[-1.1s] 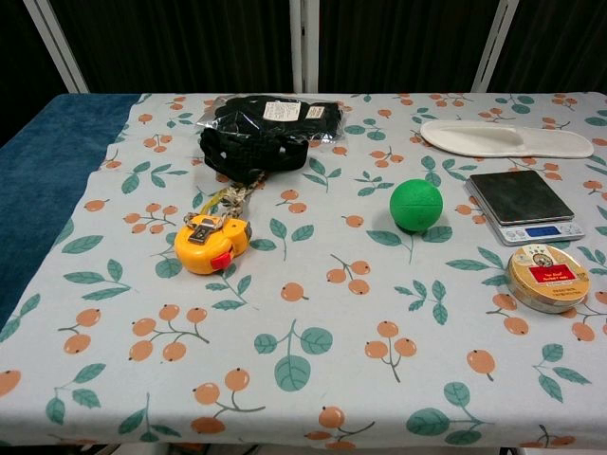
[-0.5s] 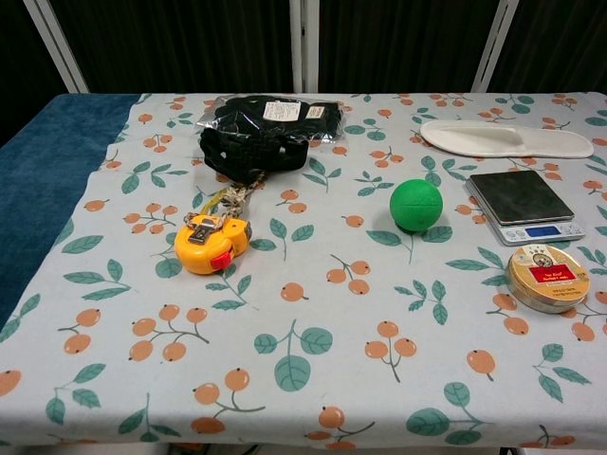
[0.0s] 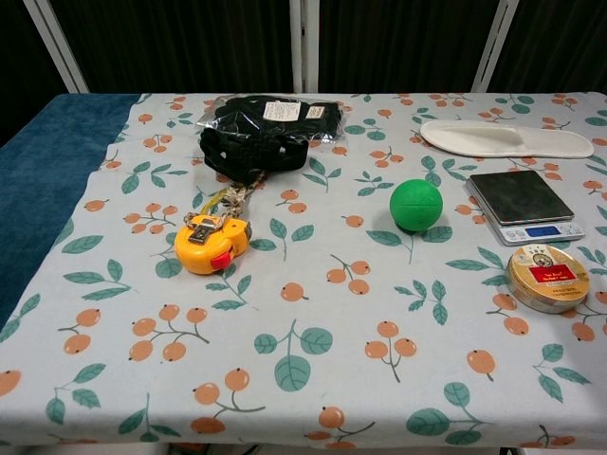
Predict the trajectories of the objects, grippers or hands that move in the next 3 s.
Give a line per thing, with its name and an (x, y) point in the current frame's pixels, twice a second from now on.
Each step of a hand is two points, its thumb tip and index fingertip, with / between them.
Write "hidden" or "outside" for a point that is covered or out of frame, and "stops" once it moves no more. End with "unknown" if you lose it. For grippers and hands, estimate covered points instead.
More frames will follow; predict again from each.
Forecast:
round gold tin with red label: (547, 279) (547, 279) (549, 279) (560, 257) (555, 184) (541, 176) (533, 189)
five-fingered robot hand: outside (597, 319)/(523, 223) (570, 323)/(502, 241) (566, 294)/(515, 232) (557, 217)/(517, 162) (543, 207)/(504, 157) (556, 207)/(512, 135)

